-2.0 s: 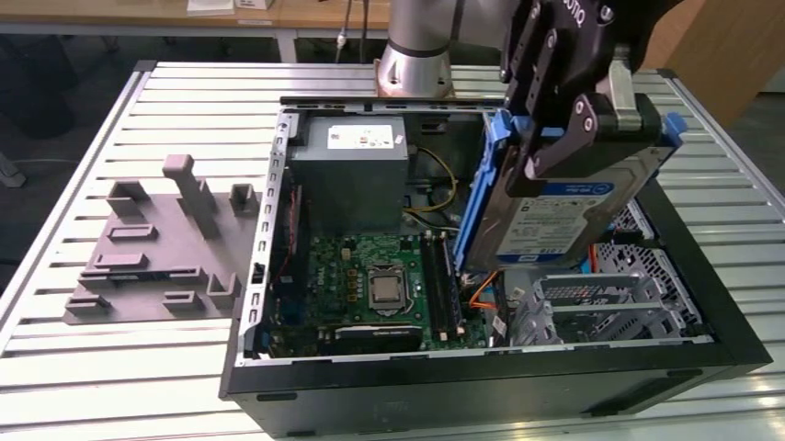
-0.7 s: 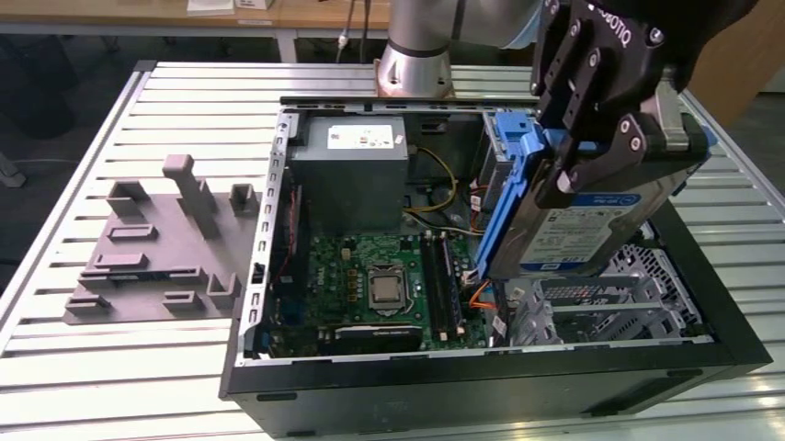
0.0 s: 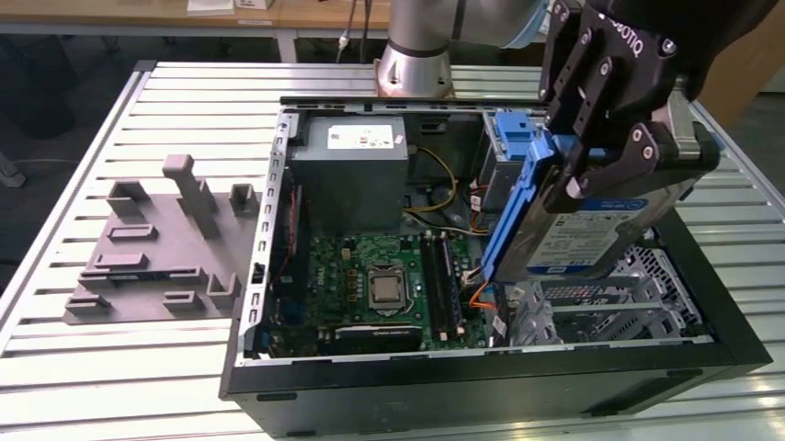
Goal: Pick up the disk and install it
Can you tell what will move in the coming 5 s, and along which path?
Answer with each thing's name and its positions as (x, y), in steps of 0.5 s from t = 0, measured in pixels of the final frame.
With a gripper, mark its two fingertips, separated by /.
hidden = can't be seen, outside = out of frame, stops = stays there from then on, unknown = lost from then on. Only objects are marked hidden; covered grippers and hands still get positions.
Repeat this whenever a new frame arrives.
hard disk in blue caddy: (590, 214) (592, 215) (594, 216) (595, 218) (598, 221) (604, 223) (612, 224) (627, 224) (632, 224) (637, 224) (645, 224)
black two-finger gripper: (559, 209)/(553, 187) (562, 210)/(556, 188) (565, 212)/(558, 190) (565, 214)/(559, 192) (569, 217)/(563, 195) (576, 219)/(569, 197) (585, 220)/(578, 198) (601, 220)/(594, 198) (606, 220)/(599, 198) (611, 220)/(604, 198) (619, 220)/(612, 198)

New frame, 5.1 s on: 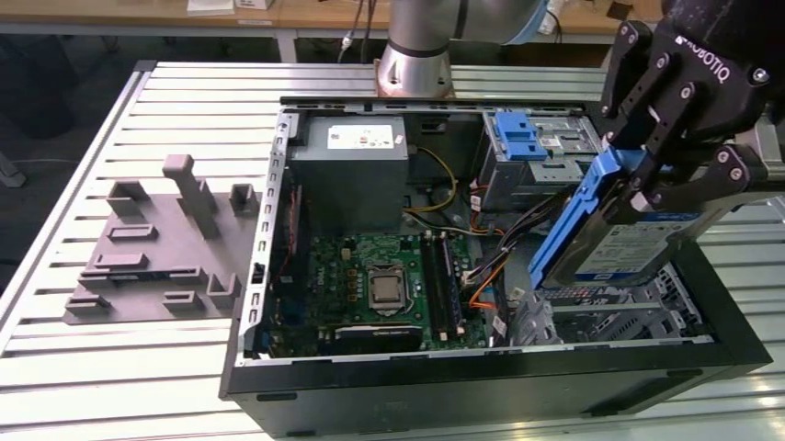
hard disk in blue caddy: (646, 224) (655, 225) (661, 227) (661, 230) (660, 233) (659, 235) (657, 237) (656, 239) (655, 241) stops
black two-finger gripper: (621, 220)/(613, 198) (630, 222)/(623, 200) (637, 224)/(630, 202) (638, 228)/(631, 205) (638, 231)/(631, 208) (638, 232)/(630, 210) (637, 236)/(629, 214) (637, 238)/(629, 216) (635, 241)/(628, 219) (633, 243)/(626, 221) (631, 246)/(624, 224)

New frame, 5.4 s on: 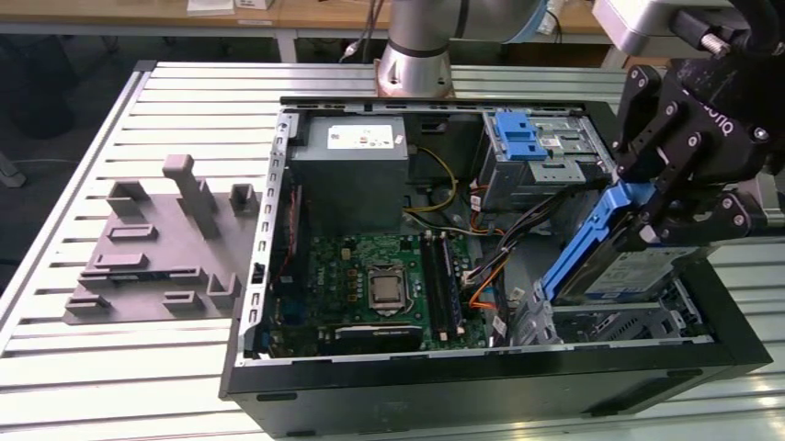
hard disk in blue caddy: (649, 247) (646, 250) (643, 252) (640, 255) (637, 258) (634, 261) (631, 264) (628, 267) (625, 270) (622, 273) (620, 275)
black two-finger gripper: (629, 249)/(622, 227) (626, 252)/(619, 230) (623, 255)/(616, 233) (620, 258)/(613, 237) (617, 262)/(610, 241) (614, 265)/(607, 245) (611, 269)/(604, 248) (607, 272)/(601, 252) (604, 276)/(598, 255) (601, 279)/(595, 258) (599, 282)/(593, 262)

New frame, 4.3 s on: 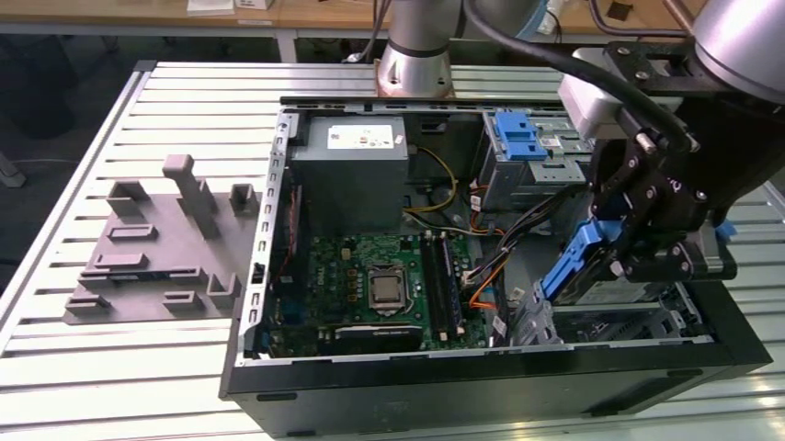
hard disk in blue caddy: (623, 272) (621, 274) (618, 277) (617, 278) (616, 279) (615, 280) (613, 282) (607, 289) (589, 309) stops
black two-finger gripper: (602, 278)/(596, 257) (600, 281)/(594, 260) (597, 284)/(591, 263) (596, 285)/(590, 265) (595, 286)/(588, 266) (593, 287)/(587, 267) (591, 290)/(585, 270) (587, 295)/(579, 272) (587, 297)/(570, 259) (584, 291)/(572, 265) (580, 282)/(577, 275)

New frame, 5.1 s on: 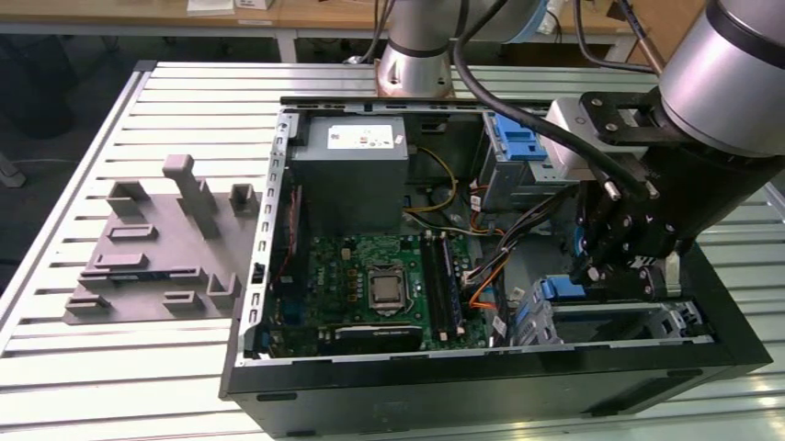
black two-finger gripper: (579, 281)/(577, 276) (579, 281)/(577, 276) (579, 281)/(577, 276) (579, 281)/(577, 276) (581, 281)/(579, 276) (594, 280)/(591, 275) (609, 278)/(606, 273) (626, 277)/(623, 272) (629, 273)/(627, 268) (632, 269)/(630, 264) (635, 267)/(633, 262)

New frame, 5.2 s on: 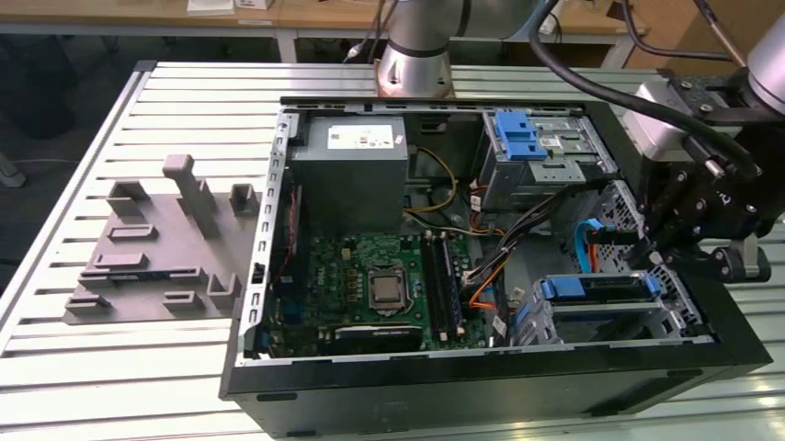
black two-finger gripper: (637, 266)/(634, 261) (638, 261)/(635, 256) (634, 252)/(632, 247) (630, 244)/(628, 239) (629, 242)/(627, 237) (628, 240)/(626, 235) (627, 238)/(625, 233) stops

